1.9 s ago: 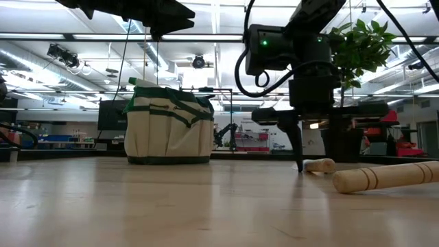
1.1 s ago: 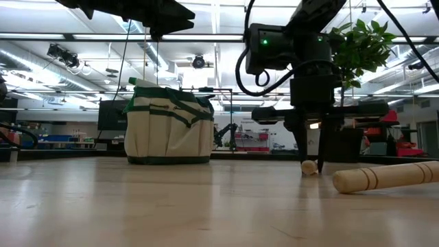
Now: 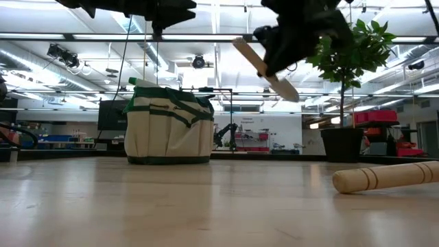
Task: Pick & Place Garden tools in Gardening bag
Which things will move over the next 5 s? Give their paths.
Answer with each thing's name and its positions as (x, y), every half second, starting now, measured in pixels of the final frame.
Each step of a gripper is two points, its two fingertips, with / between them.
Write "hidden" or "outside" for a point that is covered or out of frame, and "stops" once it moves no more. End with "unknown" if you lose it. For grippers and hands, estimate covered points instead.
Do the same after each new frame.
wooden-handled garden trowel: (266, 70) (250, 44) (233, 18) (230, 12) (230, 11) (230, 10) (230, 10) (230, 10) (230, 10) (229, 9) (215, 23)
robot's left gripper: (196, 14)/(197, 5) (197, 1)/outside outside (197, 1)/outside outside outside outside outside outside outside outside
robot's right gripper: (266, 77)/(262, 77) (234, 27)/(234, 28) (224, 6)/(224, 9) outside/(223, 3) outside/(223, 2) outside/(223, 2) outside/(223, 1) outside/(223, 2) outside/(223, 2) outside/(223, 3) outside

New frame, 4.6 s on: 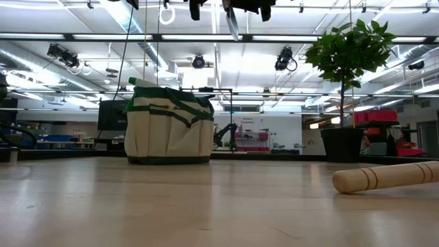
wooden-handled garden trowel: (229, 9) (211, 27) (194, 45) (180, 67) (174, 86) (175, 94) (180, 107) (184, 117) stops
robot's left gripper: outside outside (197, 4)/outside (190, 49)/(192, 45) (184, 69)/(185, 66) (189, 73)/(190, 70) (191, 77)/(193, 74) (191, 78)/(193, 74) (198, 64)/(201, 56) (206, 39)/(208, 28) (212, 9)/outside
robot's right gripper: outside/(224, 3) outside outside outside outside outside outside outside outside outside outside

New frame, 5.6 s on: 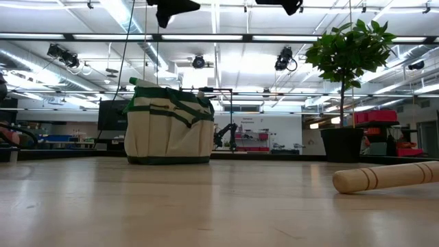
wooden-handled hand rake: (429, 172) (429, 172) (429, 172) (429, 172) (429, 172) (429, 172) (429, 172) (432, 172) (412, 140) (348, 101) (275, 68)
robot's left gripper: (200, 6)/outside (191, 8)/outside (191, 9)/outside (191, 9)/outside (191, 9)/outside (191, 9)/outside (191, 9)/outside (191, 9)/outside (191, 8)/outside (194, 1)/outside outside
robot's right gripper: outside/(256, 0) (294, 12)/(279, 29) (329, 34)/(302, 55) (435, 55)/(372, 85) outside/(400, 153) outside/(403, 184) outside/(410, 185) outside/(425, 197) outside/(422, 167) (346, 106)/(337, 109) (264, 77)/(264, 79)

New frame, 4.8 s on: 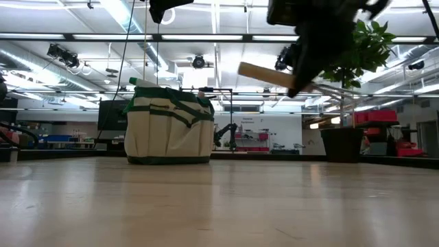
wooden-handled hand rake: (298, 82) (248, 47) (231, 17) (226, 3) (226, 3) (226, 2) (226, 2) (225, 2) (225, 1) (220, 1) (212, 2)
robot's right gripper: (295, 93)/(292, 96) (241, 55)/(242, 58) (220, 12)/(222, 16) outside outside outside outside outside outside outside outside

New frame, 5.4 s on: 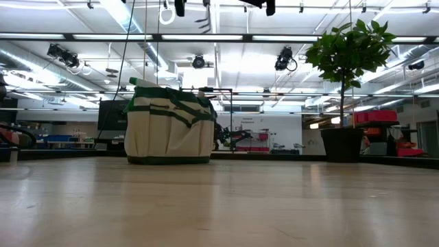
wooden-handled hand rake: (206, 2) (194, 25) (187, 44) (187, 59) (185, 69) (182, 62) (181, 67) (182, 79) (182, 85) (183, 91) (187, 103)
robot's left gripper: outside (208, 5)/outside (200, 26)/(200, 23) (198, 37)/(199, 34) (198, 43)/(199, 40) (195, 40)/(196, 36) (194, 48)/(195, 45) (192, 59)/(194, 57) (197, 67)/(199, 64) (195, 70)/(197, 67) (191, 79)/(195, 74)
robot's right gripper: outside (227, 2)/(230, 8) (229, 11)/(229, 11) stops

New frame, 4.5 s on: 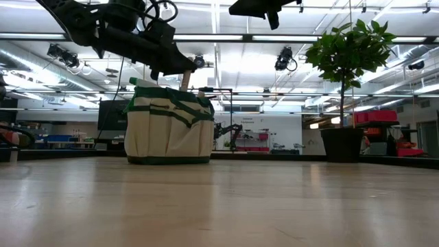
wooden-handled hand rake: (183, 91) (187, 103) (190, 109) (191, 109) (191, 109) (191, 109) (191, 109) (190, 109) (191, 107) (189, 103) (189, 102)
robot's left gripper: (195, 70)/(197, 67) (191, 79)/(195, 74) (198, 66)/(203, 58) (204, 52)/(208, 43) (206, 35)/(210, 25) (204, 67)/(211, 60) (204, 87)/(211, 83) (205, 89)/(210, 86) (210, 87)/(212, 85) (206, 80)/(208, 77) (209, 77)/(210, 74)

